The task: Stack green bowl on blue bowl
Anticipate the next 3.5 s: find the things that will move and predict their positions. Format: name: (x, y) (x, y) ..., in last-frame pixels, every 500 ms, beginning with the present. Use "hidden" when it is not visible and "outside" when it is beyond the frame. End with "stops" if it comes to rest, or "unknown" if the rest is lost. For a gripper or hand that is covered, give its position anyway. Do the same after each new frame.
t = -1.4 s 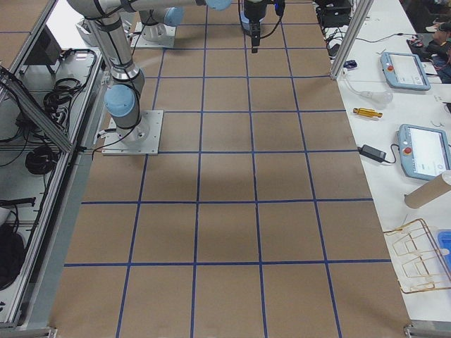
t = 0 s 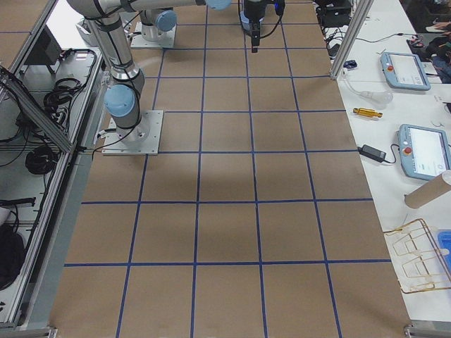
green bowl: hidden hidden (249, 6) (249, 12) (249, 17) stops

